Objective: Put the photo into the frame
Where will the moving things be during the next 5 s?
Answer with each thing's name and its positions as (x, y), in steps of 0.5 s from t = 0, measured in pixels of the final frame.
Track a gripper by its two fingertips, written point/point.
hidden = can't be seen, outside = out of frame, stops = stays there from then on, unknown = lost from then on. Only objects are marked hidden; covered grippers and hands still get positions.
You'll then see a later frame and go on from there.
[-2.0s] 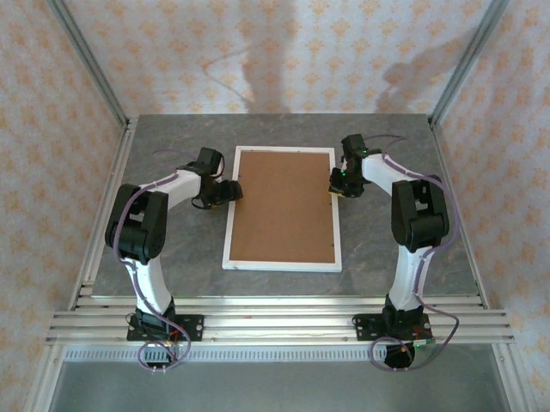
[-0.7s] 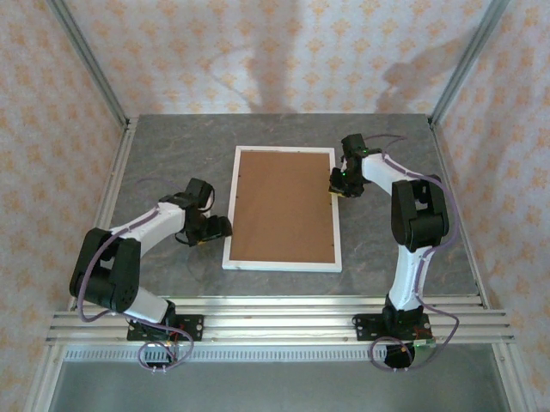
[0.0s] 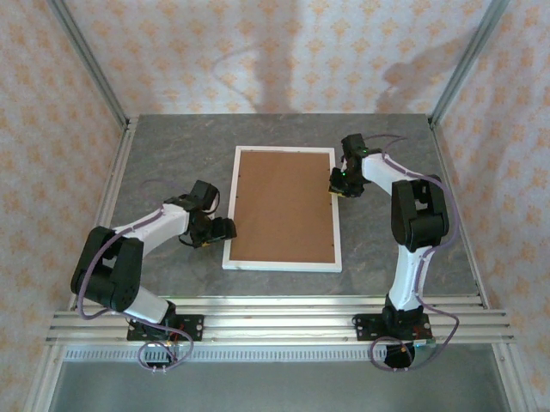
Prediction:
white picture frame with brown backing: (284, 209) (284, 205) (284, 205) (284, 205) (284, 205) (284, 205) (281, 203) (269, 194) (265, 191) stops
robot's left gripper: (211, 242)/(232, 237) (216, 242)/(237, 237) (217, 243)/(238, 239) (213, 221)/(239, 220) (199, 201)/(228, 194) (203, 213)/(227, 199) (203, 217)/(226, 202) (184, 211)/(206, 193) (189, 211)/(212, 194) (212, 227)/(234, 210) (213, 228)/(234, 209)
robot's right gripper: (333, 192)/(336, 193) (331, 188)/(334, 189) (331, 187)/(334, 188) (329, 187)/(339, 191) (314, 202)/(330, 202) (289, 258)/(304, 247) (289, 265)/(301, 253) (253, 247)/(261, 242) (261, 206)/(280, 202) (318, 151)/(342, 154) (325, 156)/(342, 161)

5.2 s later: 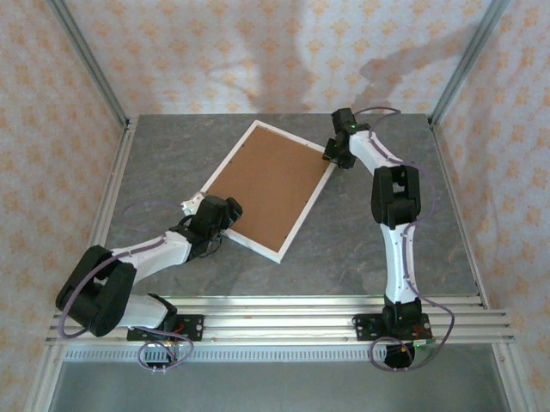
white picture frame with brown backing: (265, 189) (278, 190) (281, 191) (281, 191) (282, 191) (283, 191) (274, 200) (266, 208) (268, 207) (274, 205) (280, 204)
robot's left gripper: (212, 224)/(233, 206) (210, 204)/(231, 186) (200, 198)/(225, 184) (205, 209)/(229, 196) (209, 209)/(232, 196) (203, 206)/(227, 193) (192, 205)/(216, 191) (190, 207)/(215, 197) (195, 204)/(208, 199) (207, 197)/(213, 195) (213, 195)/(220, 193)
robot's right gripper: (329, 160)/(340, 164) (345, 195)/(359, 202) (342, 175)/(362, 175) (344, 178)/(355, 177) (348, 177)/(362, 175) (350, 177)/(356, 176) (344, 203)/(350, 204) (335, 215)/(345, 218) (342, 170)/(353, 173) (334, 167)/(342, 169) (343, 164)/(351, 165)

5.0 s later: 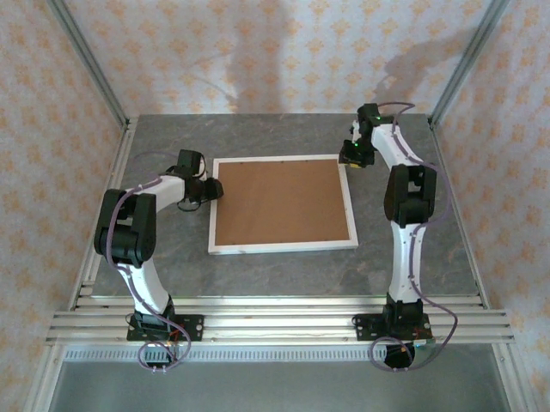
robot's right gripper: (342, 164)/(351, 165) (340, 165)/(348, 167) (337, 167)/(346, 168) (330, 169)/(345, 171) (343, 170)/(355, 173) (346, 170)/(358, 172) (342, 171)/(360, 173) (338, 173)/(359, 172) (339, 172)/(357, 175) (348, 163)/(366, 166) (345, 169)/(362, 172)

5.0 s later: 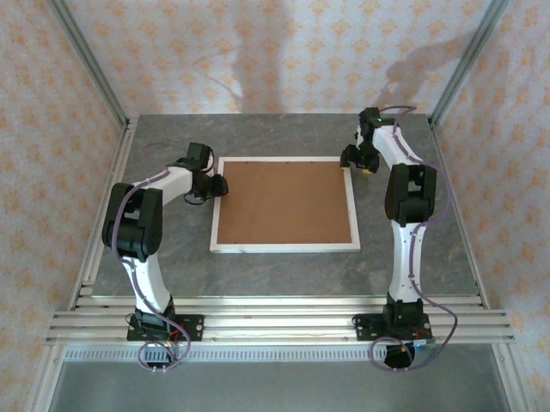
white picture frame with brown backing: (284, 204) (284, 204) (284, 204) (284, 204) (282, 205) (280, 206) (280, 206) (280, 206) (278, 206) (275, 206) (274, 206)
robot's right gripper: (345, 169)/(362, 172) (344, 170)/(361, 172) (343, 171)/(361, 172) (341, 171)/(360, 172) (335, 173)/(354, 174) (345, 182)/(365, 185) (354, 215)/(375, 219) (349, 214)/(369, 218) (343, 215)/(363, 218) (335, 217)/(355, 219) (332, 216)/(350, 222)

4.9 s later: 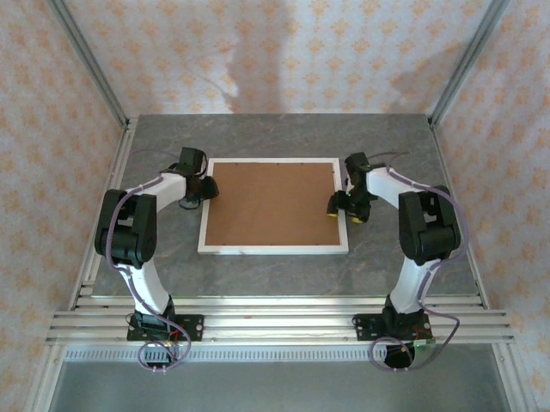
robot's left gripper: (207, 195)/(215, 192) (207, 195)/(215, 193) (207, 196)/(218, 192) (197, 190)/(212, 184) (195, 174)/(209, 170) (197, 186)/(211, 182) (198, 185)/(212, 182) (199, 183)/(213, 180) (205, 185)/(218, 182) (208, 183)/(222, 180) (193, 178)/(211, 173)
robot's right gripper: (331, 217)/(350, 222) (333, 213)/(351, 219) (335, 190)/(355, 193) (337, 193)/(347, 195) (340, 193)/(344, 194) stops

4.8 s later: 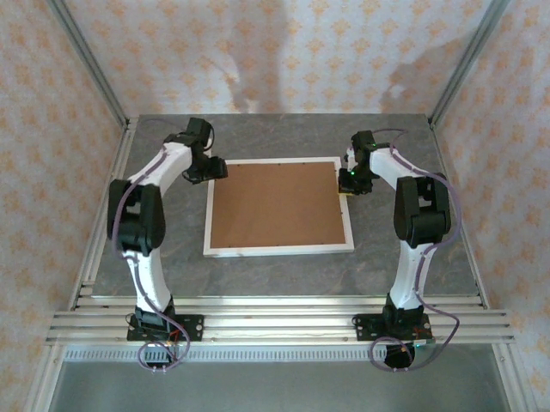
robot's left gripper: (206, 179)/(222, 176) (185, 211)/(203, 206) (187, 240)/(204, 233) (193, 239)/(210, 232) (198, 240)/(214, 234) (201, 239)/(218, 232) (196, 221)/(215, 214) (198, 191)/(215, 184) (204, 180)/(219, 174) (201, 184)/(215, 180) (204, 184)/(218, 180)

